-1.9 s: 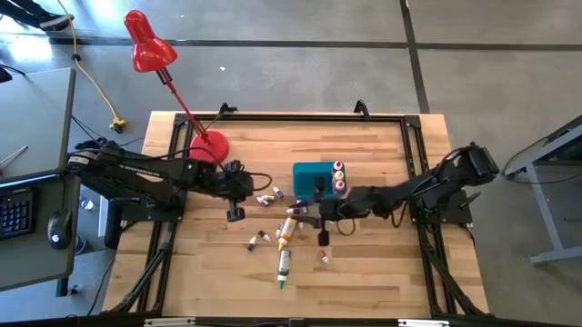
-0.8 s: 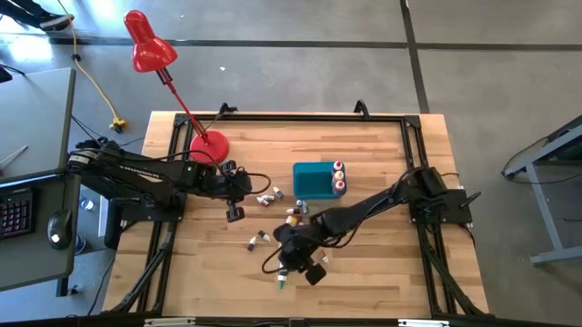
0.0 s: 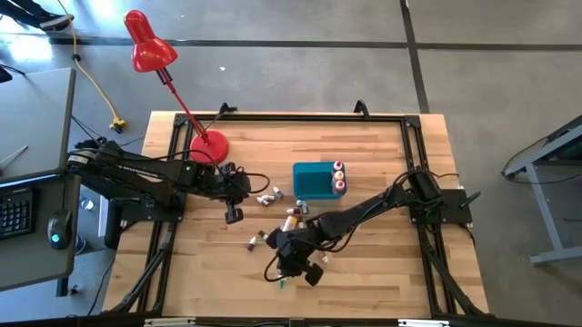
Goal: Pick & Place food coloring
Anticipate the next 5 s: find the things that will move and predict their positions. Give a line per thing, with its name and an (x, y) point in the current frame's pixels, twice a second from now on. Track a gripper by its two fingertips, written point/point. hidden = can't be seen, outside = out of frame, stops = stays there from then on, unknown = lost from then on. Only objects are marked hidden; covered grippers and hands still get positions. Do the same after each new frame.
large green food coloring bottle: (284, 268) (284, 268) hidden hidden hidden (283, 242) (308, 221) (315, 196) (317, 172) (314, 164) (313, 172)
robot's left gripper: (249, 196)/(249, 196) (249, 196)/(249, 196) (248, 198)/(248, 198) (248, 198)/(248, 198) (248, 198)/(248, 198) (248, 198)/(248, 198) (250, 197)/(250, 197) (255, 196)/(255, 196) (256, 195)/(256, 195) (257, 190)/(257, 190) (274, 177)/(275, 187)
robot's right gripper: (283, 275)/(278, 269) (292, 284)/(279, 276) (284, 288)/(272, 280) (287, 279)/(278, 272) (286, 273)/(279, 268) (277, 259)/(272, 252) (305, 226)/(304, 217) (313, 189)/(315, 182) (311, 163)/(314, 157) (309, 161)/(311, 154) (310, 166)/(312, 159)

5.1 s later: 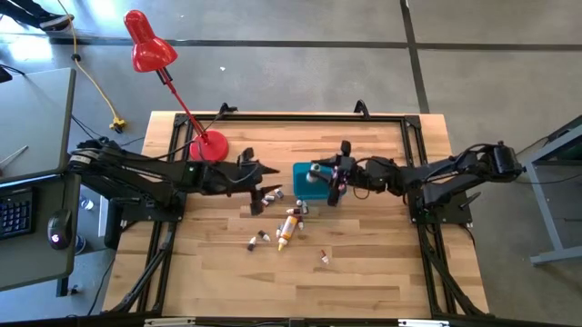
robot's left gripper: (279, 173)/(282, 186) (305, 170)/(308, 187) (311, 173)/(313, 189) (314, 172)/(316, 188) (315, 172)/(316, 188) (321, 176)/(323, 190) (324, 179)/(325, 191) (323, 178)/(325, 189) (322, 176)/(324, 187) (322, 177)/(323, 185) (319, 174)/(322, 182)
robot's right gripper: (309, 170)/(312, 162) (309, 179)/(311, 170) (309, 179)/(310, 171) (309, 179)/(310, 171) (309, 180)/(310, 173) (309, 182)/(310, 174) (309, 182)/(310, 174) (309, 180)/(310, 172) (310, 177)/(312, 169) (310, 177)/(312, 168) (322, 176)/(325, 165)

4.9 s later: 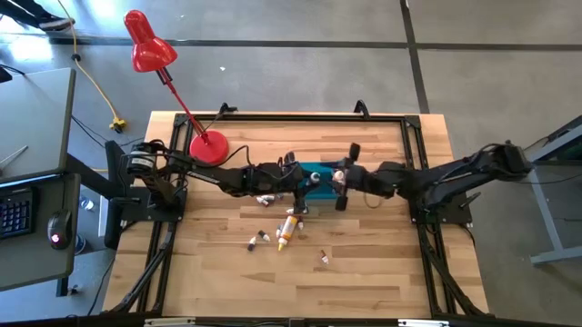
large green food coloring bottle: (313, 180) (318, 174) (322, 169) stops
robot's left gripper: (320, 176)/(322, 183) (322, 164)/(325, 171) (332, 166)/(335, 173) (328, 163)/(331, 169) (325, 164)/(329, 170) (324, 164)/(328, 171) (325, 162)/(332, 172) (326, 161)/(332, 172) (324, 161)/(330, 172) stops
robot's right gripper: (316, 176)/(318, 165) (342, 187)/(344, 177) (339, 194)/(342, 185) (338, 196)/(341, 187) stops

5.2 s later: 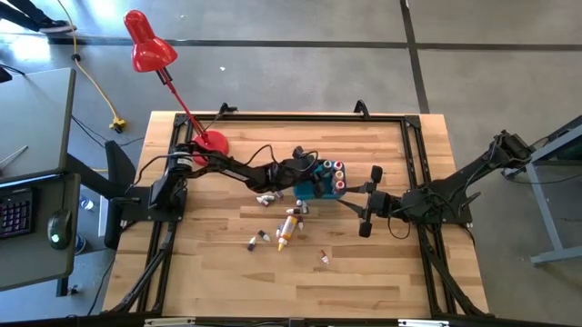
robot's left gripper: (328, 162)/(331, 167) (325, 158)/(329, 164) (325, 158)/(330, 165) (328, 159)/(332, 164) (328, 159)/(331, 165) (327, 156)/(333, 166) (319, 154)/(324, 166) (278, 162)/(282, 176) (269, 165)/(273, 179) (247, 168)/(250, 181) (244, 196)/(247, 209)

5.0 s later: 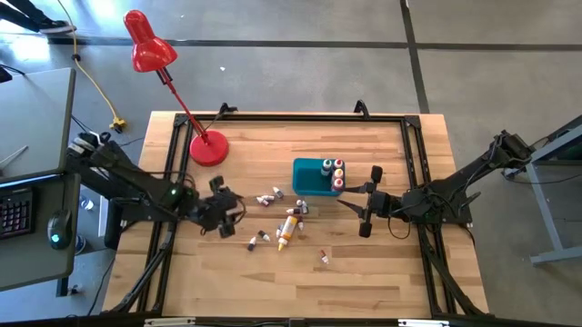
large yellow food coloring bottle: (287, 232) (287, 232) (287, 232) (287, 232) (287, 232) (287, 232) (287, 232) (287, 230) (287, 225) (290, 225) (296, 223)
small purple food coloring bottle: (295, 211) (295, 211) (295, 211) (295, 211) (295, 211) (295, 211) (295, 211) (295, 209) (295, 199) stops
robot's left gripper: (244, 196)/(247, 209) (250, 203)/(253, 216) (256, 208)/(258, 221) (256, 209)/(258, 222) (256, 209)/(259, 221) (264, 227)/(259, 239) (287, 236)/(278, 244) (292, 243)/(280, 246) (290, 232)/(279, 232) (291, 233)/(280, 233) (290, 232)/(285, 232)

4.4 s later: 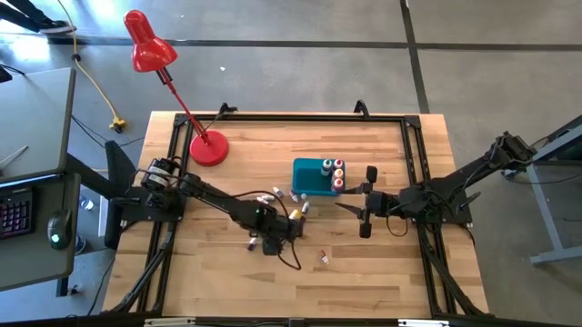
large yellow food coloring bottle: (288, 225) (295, 223) (301, 222) hidden (309, 212) hidden hidden hidden hidden hidden hidden
small red food coloring bottle: (301, 223) hidden hidden (310, 228) (301, 238) stops
robot's left gripper: (292, 233)/(280, 232) (289, 234)/(283, 234) (307, 230)/(302, 233) (320, 203)/(319, 204) (298, 191)/(297, 195) (307, 205)/(301, 217) (314, 206)/(309, 218) (318, 211)/(313, 223) (314, 211)/(310, 223) (312, 212)/(309, 221) (319, 219)/(316, 226)

